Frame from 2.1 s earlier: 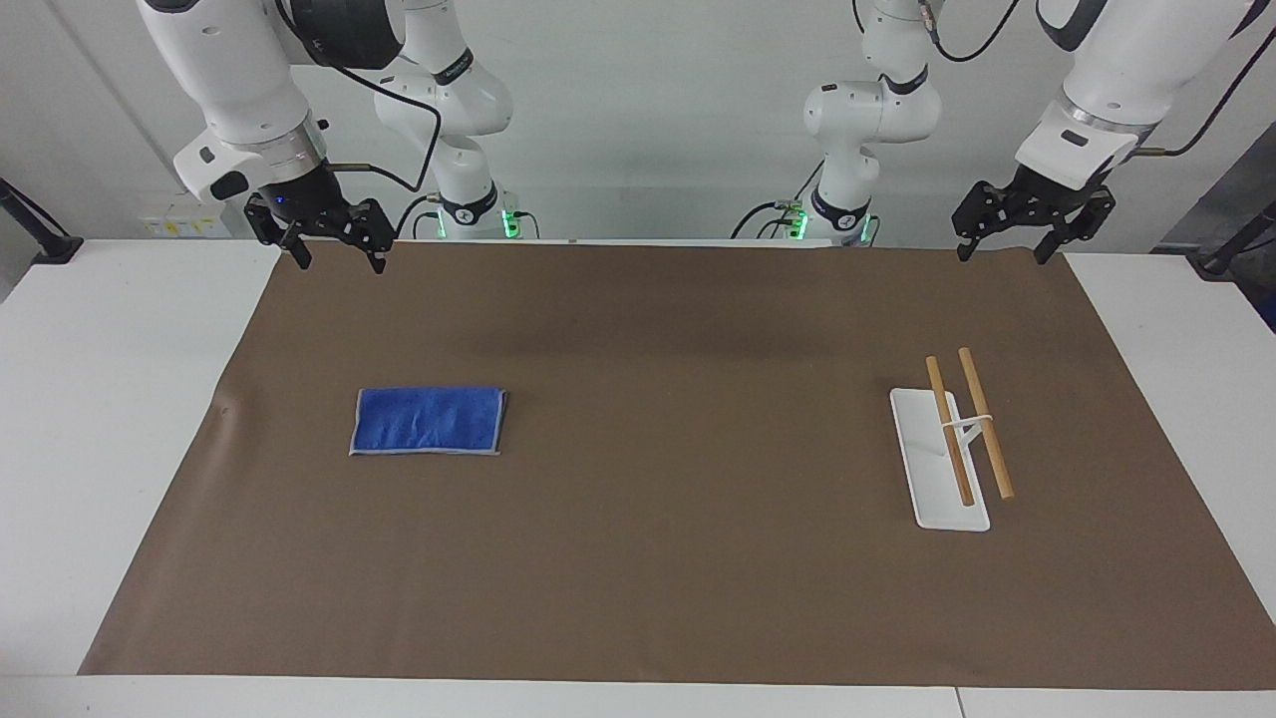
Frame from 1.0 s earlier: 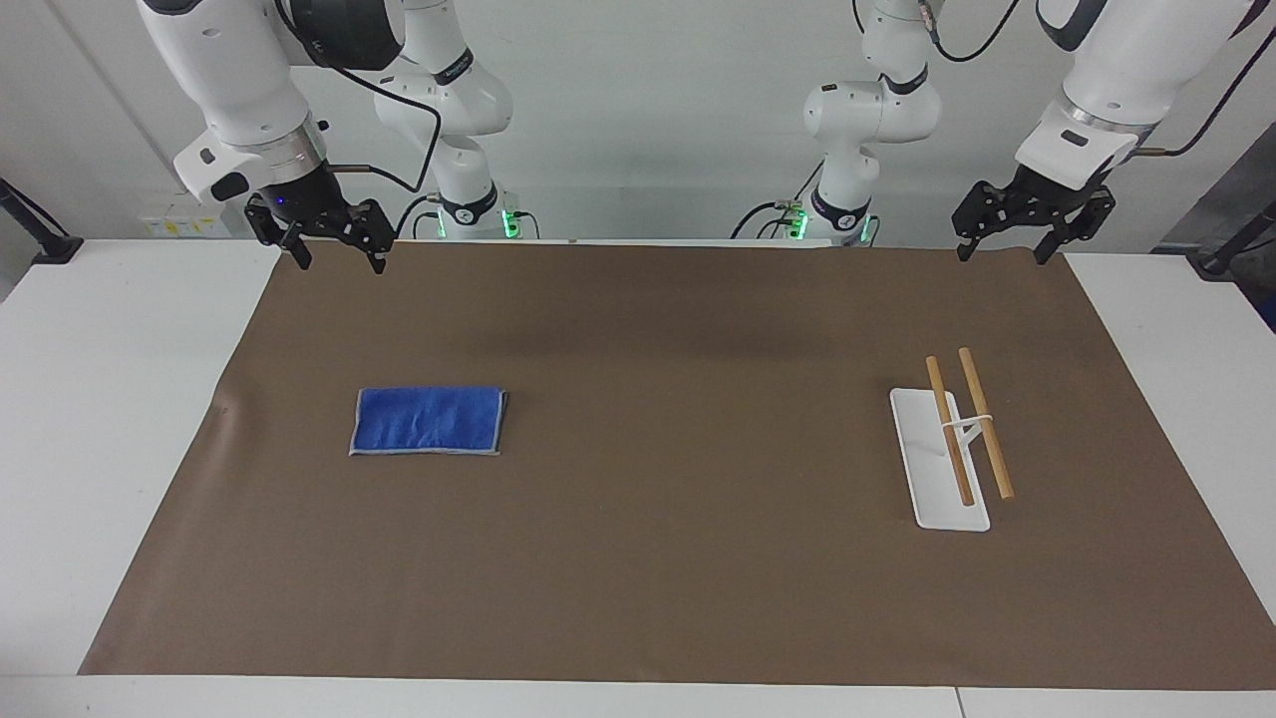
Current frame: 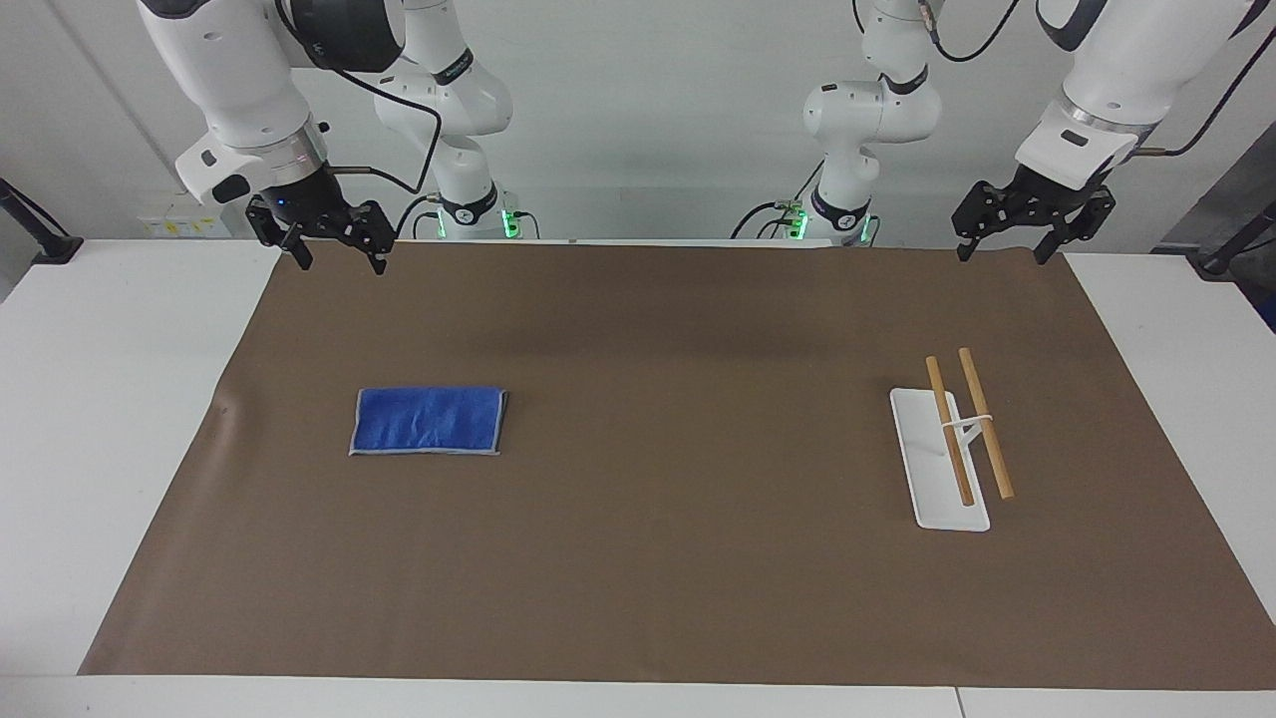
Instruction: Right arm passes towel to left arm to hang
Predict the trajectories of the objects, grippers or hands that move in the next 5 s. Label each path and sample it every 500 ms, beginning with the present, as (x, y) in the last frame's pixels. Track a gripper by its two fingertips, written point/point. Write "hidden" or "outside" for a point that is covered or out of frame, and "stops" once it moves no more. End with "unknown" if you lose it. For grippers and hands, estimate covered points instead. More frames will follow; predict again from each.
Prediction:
robot's right gripper: (305, 264)/(374, 268) (307, 269)/(376, 273) (322, 316)/(388, 318) (360, 387)/(419, 386) (391, 418)/(447, 415) (397, 423)/(451, 420) (399, 424)/(453, 421) (400, 424)/(454, 421) (412, 428)/(443, 426) (428, 422)/(431, 422) (454, 402)/(456, 401)

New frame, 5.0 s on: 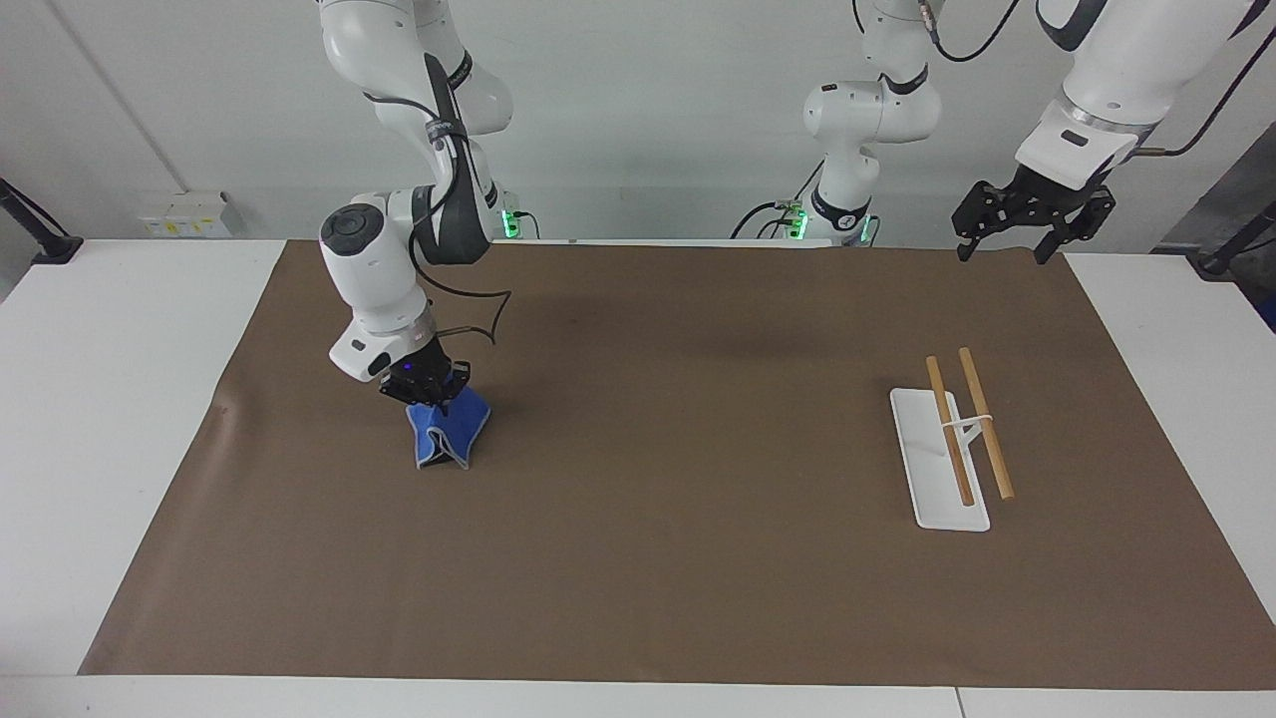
blue towel: (447, 425) (477, 409) (558, 316) (604, 281) (630, 268) (650, 269) stops
robot's left gripper: (966, 256)/(1038, 257) (964, 254)/(1036, 255) (951, 259)/(1021, 261) (858, 288)/(912, 285) (785, 283)/(818, 275) (705, 263)/(720, 253) (680, 259)/(683, 248) (684, 288)/(679, 276) (677, 296)/(674, 288) stops
robot's right gripper: (455, 401)/(458, 400) (490, 354)/(493, 353) (540, 310)/(542, 308) (583, 276)/(584, 274) (610, 263)/(610, 261) (634, 268)/(635, 267) (640, 272)/(641, 271) (640, 273)/(640, 271) (640, 273)/(640, 271) (639, 274)/(639, 272) (630, 281)/(632, 274)

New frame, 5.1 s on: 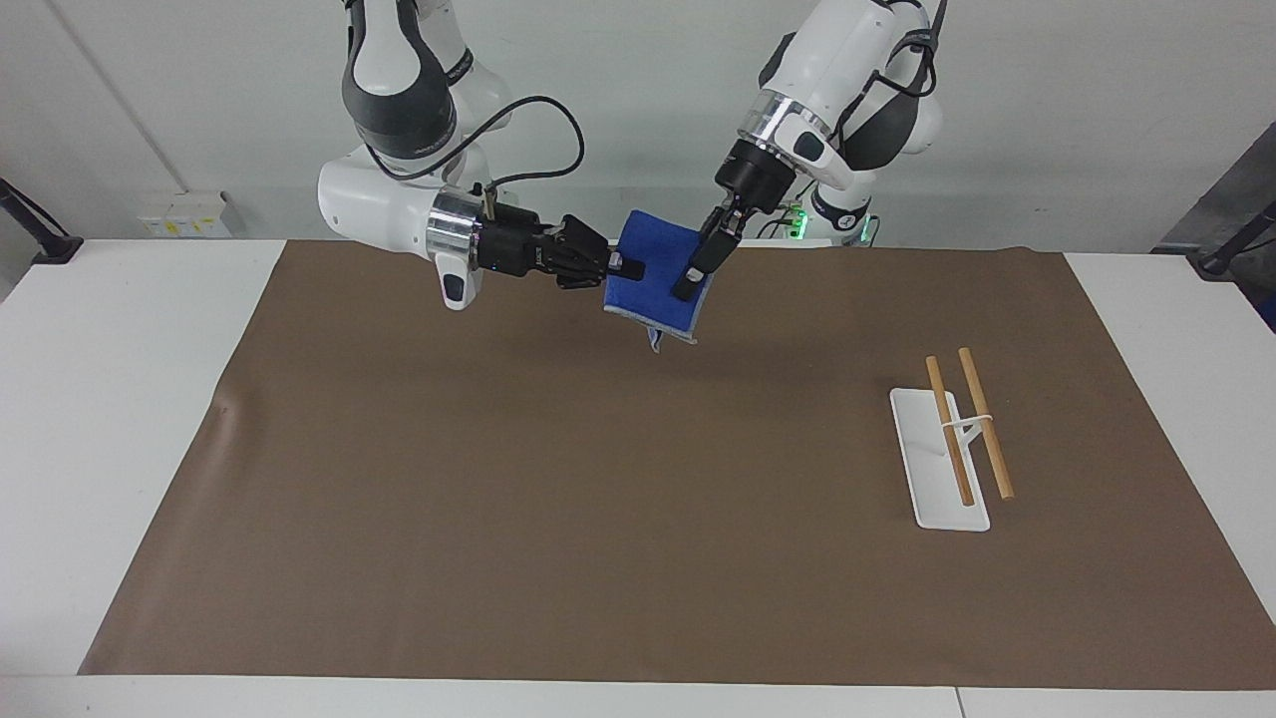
blue towel: (656, 277) (728, 324) (828, 378) (914, 405) (974, 416) (987, 420) (992, 428) (971, 434) (955, 435) stops
robot's left gripper: (679, 298)/(679, 297) (728, 328)/(728, 328) (853, 391)/(852, 390) (944, 417)/(943, 416) (1022, 427)/(1021, 426) (1066, 429)/(1065, 429) (1085, 430)/(1064, 420) (1122, 424)/(1084, 408) (1131, 418)/(1079, 394) (1019, 413)/(1000, 383) (903, 384)/(927, 358)
robot's right gripper: (619, 289)/(622, 277) (538, 322)/(568, 292) (418, 352)/(474, 339) (352, 343)/(420, 340) (302, 293)/(374, 295) (281, 293)/(351, 298) (281, 280)/(350, 285) stops

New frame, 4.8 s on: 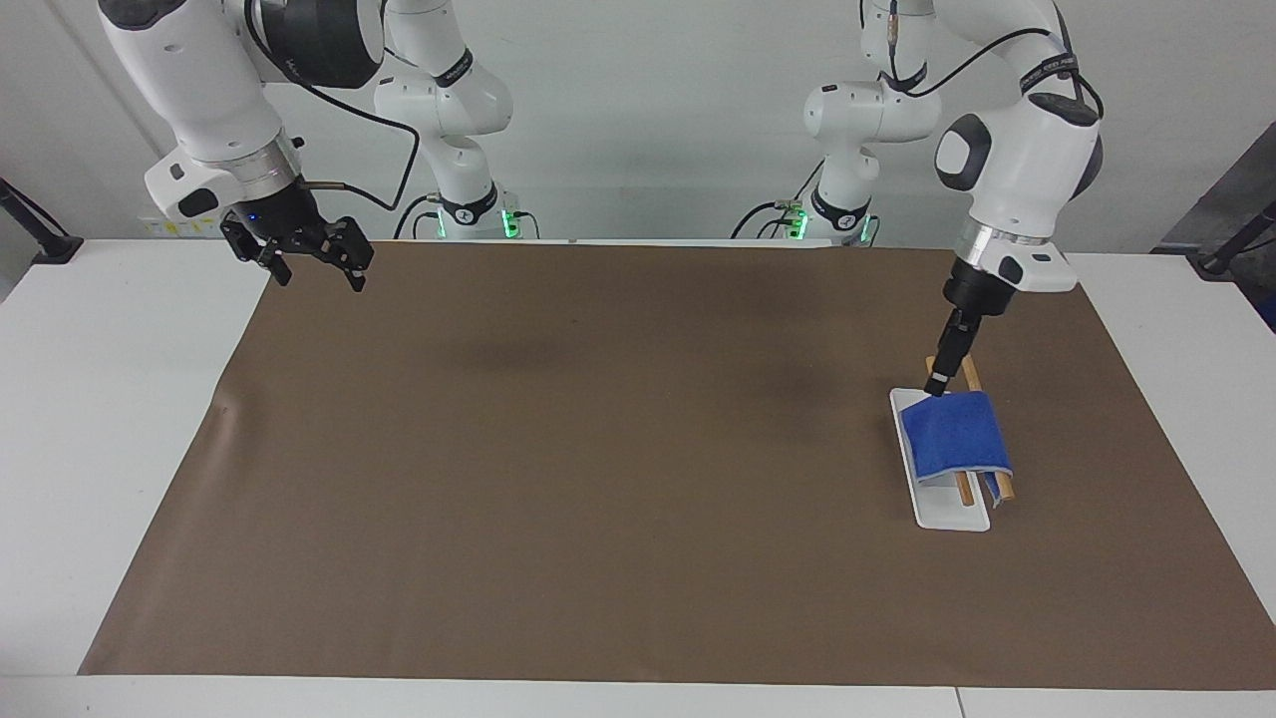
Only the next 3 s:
robot's left gripper: (942, 395)/(950, 366) (901, 351)/(947, 336) (913, 311)/(980, 309) (934, 268)/(1007, 274) (952, 254)/(1026, 263) (951, 243)/(1025, 252) (953, 243)/(1027, 251)

